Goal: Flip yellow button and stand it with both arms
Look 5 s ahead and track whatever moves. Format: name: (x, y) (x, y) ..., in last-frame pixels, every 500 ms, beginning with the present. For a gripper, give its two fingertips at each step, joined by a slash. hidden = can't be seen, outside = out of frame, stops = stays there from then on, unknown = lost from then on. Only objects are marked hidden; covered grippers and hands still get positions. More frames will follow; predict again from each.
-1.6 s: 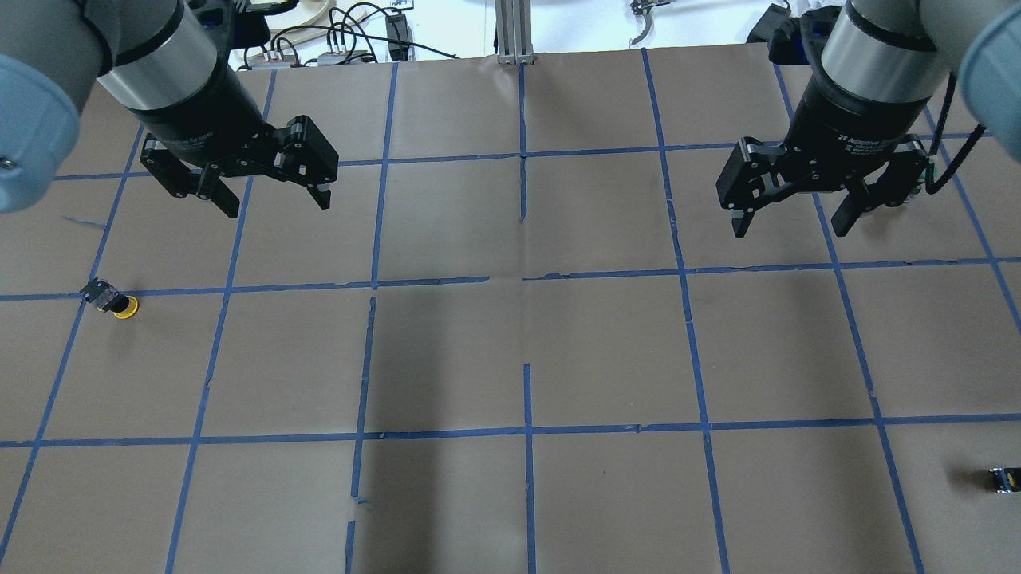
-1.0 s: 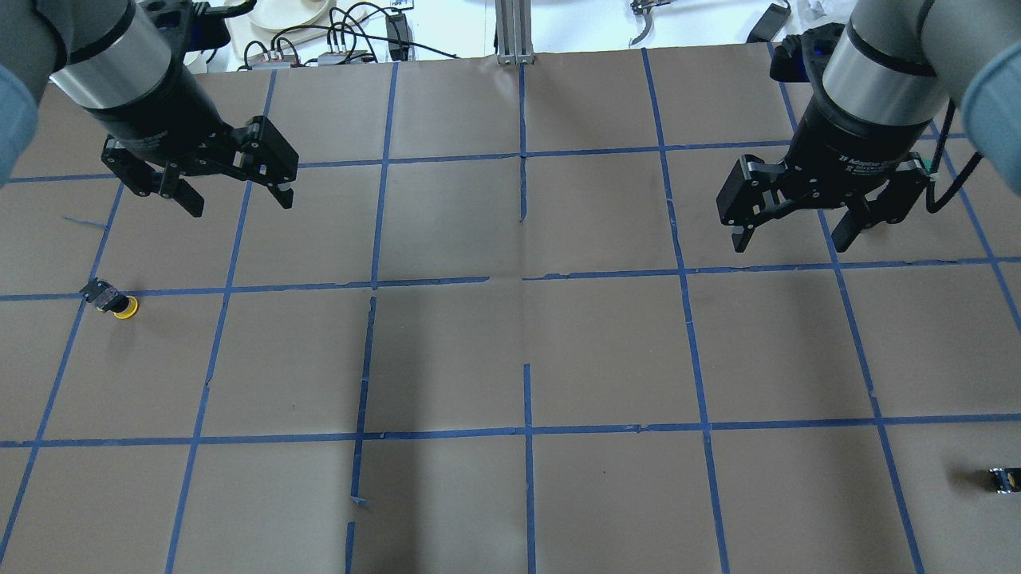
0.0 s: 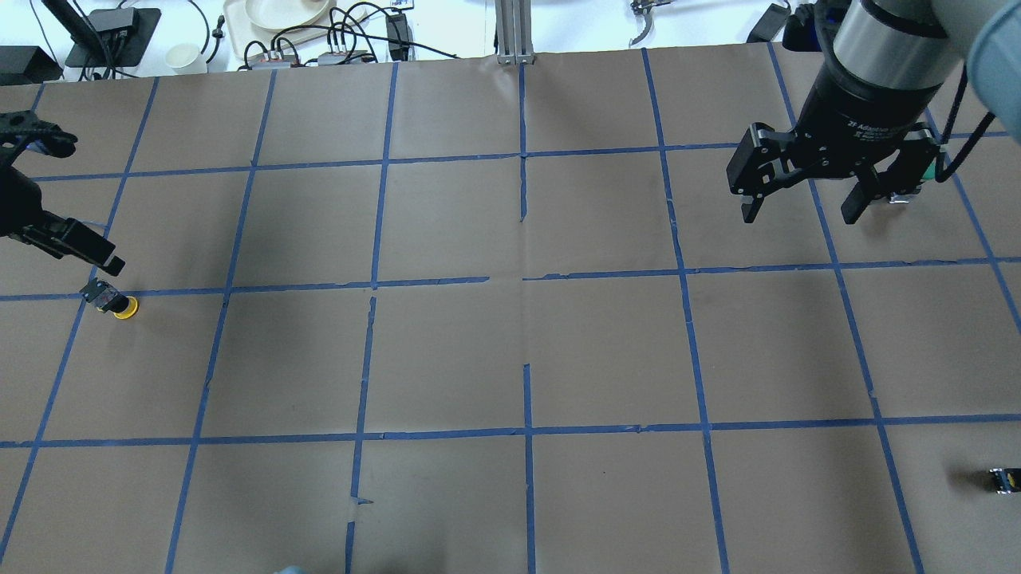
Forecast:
yellow push button: (110, 300) (110, 300) (110, 300) (113, 300) (122, 283) (190, 281) (305, 271) (440, 246) (477, 230) (490, 216) (499, 206)
robot's left gripper: (64, 253)/(117, 268) (60, 260)/(99, 286) (77, 279)/(110, 307) (84, 296)/(100, 312) (90, 278)/(101, 290) (153, 280)/(162, 289) (285, 273)/(290, 268) (420, 262)/(422, 249) (482, 246)/(481, 230) (485, 234)/(483, 217) (487, 235)/(485, 220)
robot's right gripper: (750, 215)/(842, 217) (751, 212)/(843, 213) (753, 212)/(845, 213) (753, 212)/(845, 213) (750, 217)/(842, 219) (749, 219)/(840, 221) (723, 204)/(813, 228) (653, 162)/(719, 224) (640, 99)/(676, 181) (613, 112)/(645, 197) (564, 152)/(601, 235)

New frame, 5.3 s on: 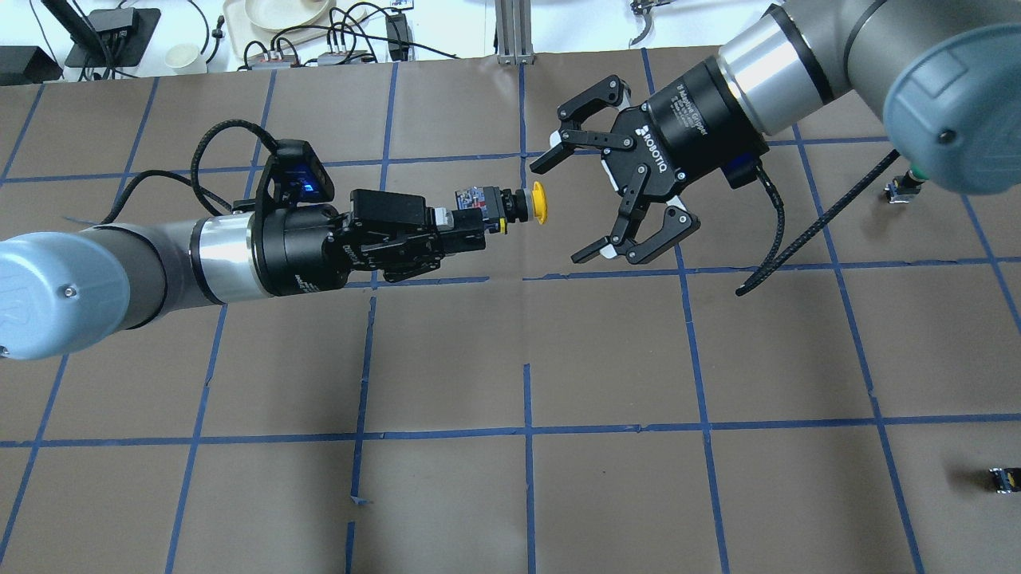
yellow push button: (499, 206) (501, 207) (503, 214) (505, 216) (577, 228) (663, 241) (748, 254) (827, 257) (905, 259) (935, 265) (937, 274)
robot's left gripper: (487, 236)/(485, 221) (487, 236)/(485, 221) (487, 238)/(486, 223) (487, 240)/(486, 224) (478, 253)/(474, 214) (459, 279)/(465, 233) (392, 301)/(428, 274) (282, 275)/(343, 264) (215, 223)/(299, 218) (184, 201)/(278, 196) (195, 204)/(286, 196)
robot's right gripper: (538, 172)/(576, 255) (523, 176)/(560, 259) (522, 193)/(546, 250) (524, 205)/(539, 242) (533, 204)/(547, 238) (627, 191)/(644, 223) (748, 232)/(777, 252) (830, 239)/(862, 245) (894, 239)/(926, 239) (945, 245)/(979, 246) (945, 260)/(978, 261)

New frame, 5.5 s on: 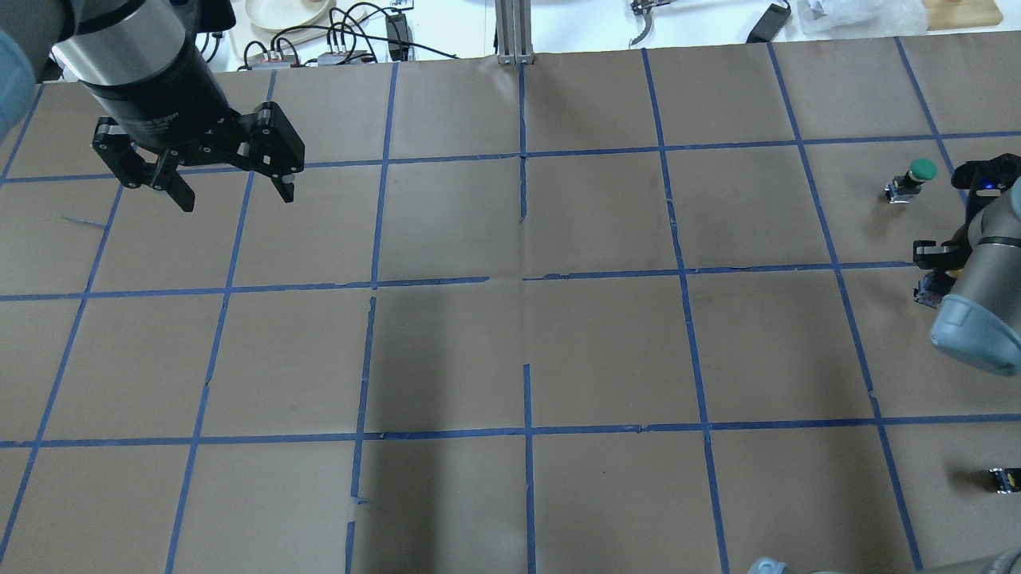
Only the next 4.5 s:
robot's right gripper: (942, 263)/(975, 265) (944, 273)/(977, 275) (938, 282)/(974, 284) (920, 281)/(994, 284) (929, 266)/(1009, 265) (931, 248)/(1019, 244) (866, 241)/(963, 234) (781, 242)/(874, 239) (732, 252)/(824, 248) (731, 252)/(822, 247)

